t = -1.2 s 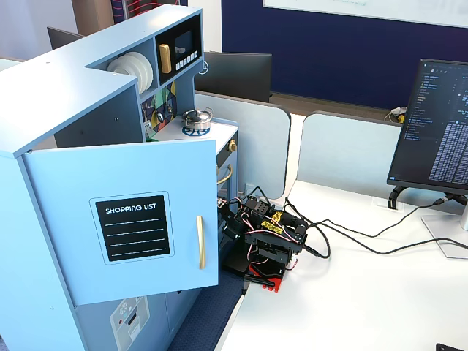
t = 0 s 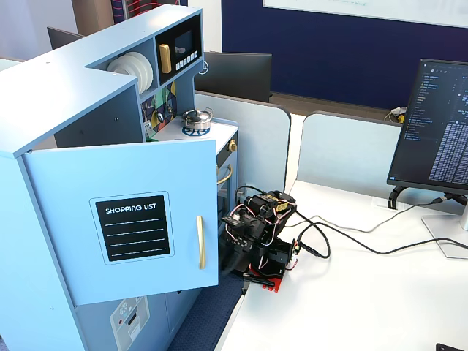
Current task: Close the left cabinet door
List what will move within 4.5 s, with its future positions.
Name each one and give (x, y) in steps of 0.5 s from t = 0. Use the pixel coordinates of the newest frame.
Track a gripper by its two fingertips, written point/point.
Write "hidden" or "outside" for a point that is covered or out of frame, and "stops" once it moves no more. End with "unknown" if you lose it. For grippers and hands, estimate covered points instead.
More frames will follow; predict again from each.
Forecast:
light blue cabinet door with shopping list: (132, 221) (132, 221) (132, 221) (131, 219) (124, 209) (107, 195) (96, 190) stops
black robot gripper: (214, 269)/(223, 275) (259, 309)/(270, 312) (251, 329)/(263, 332) (216, 324)/(227, 330) (177, 291)/(185, 299) (139, 246)/(143, 255) (142, 230)/(146, 240) (187, 231)/(191, 238) (215, 237)/(218, 242) (219, 239)/(222, 244)

